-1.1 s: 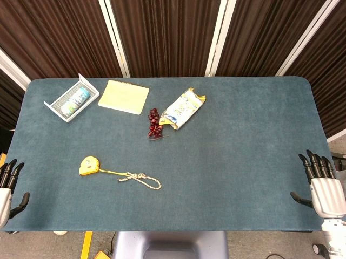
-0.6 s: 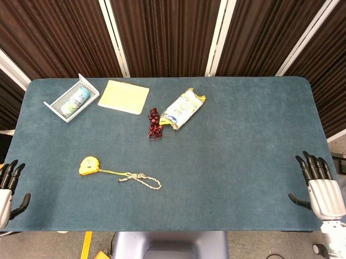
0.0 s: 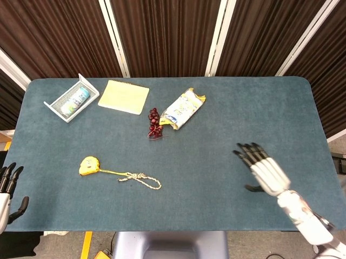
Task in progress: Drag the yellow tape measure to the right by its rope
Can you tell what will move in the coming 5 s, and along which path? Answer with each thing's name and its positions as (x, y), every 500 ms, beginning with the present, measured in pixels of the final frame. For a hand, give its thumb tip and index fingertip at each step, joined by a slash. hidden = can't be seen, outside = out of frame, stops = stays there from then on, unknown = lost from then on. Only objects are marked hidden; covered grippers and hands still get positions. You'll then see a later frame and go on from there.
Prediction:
yellow tape measure: (89, 166) (89, 166) (89, 166) (89, 166) (89, 166) (89, 166) (89, 166) (95, 168) (111, 171) (148, 172) (199, 171)
knotted rope loop: (140, 180) (140, 180) (140, 180) (140, 180) (140, 180) (140, 180) (141, 181) (148, 180) (167, 174) (206, 167) (257, 164)
left robot hand: (27, 197)/(23, 167) (27, 198)/(23, 167) (27, 198)/(23, 168) (25, 198)/(20, 168) (23, 198)/(18, 167) (21, 199)/(15, 168) (19, 200)/(13, 169) (19, 199)/(13, 169) (19, 199)/(13, 169) (24, 200)/(18, 169) (29, 200)/(26, 170)
right robot hand: (245, 187)/(234, 152) (192, 185)/(173, 161) (171, 192)/(155, 175) (166, 194)/(158, 185) (166, 192)/(159, 185) (163, 192)/(156, 186) (163, 191)/(161, 188) (170, 189)/(168, 186) (190, 180)/(187, 177) (229, 170)/(227, 166) (282, 167)/(281, 163)

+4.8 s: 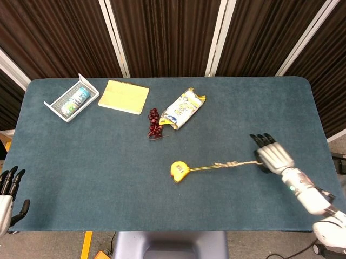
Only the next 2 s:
yellow tape measure: (180, 171) (227, 171) (235, 172) stops
knotted rope loop: (237, 164) (288, 163) (277, 162) (267, 177) (262, 182)
right robot hand: (261, 167)/(259, 163) (314, 166)/(313, 162) (288, 163)/(288, 159) (258, 173)/(250, 146) (272, 188)/(271, 150)

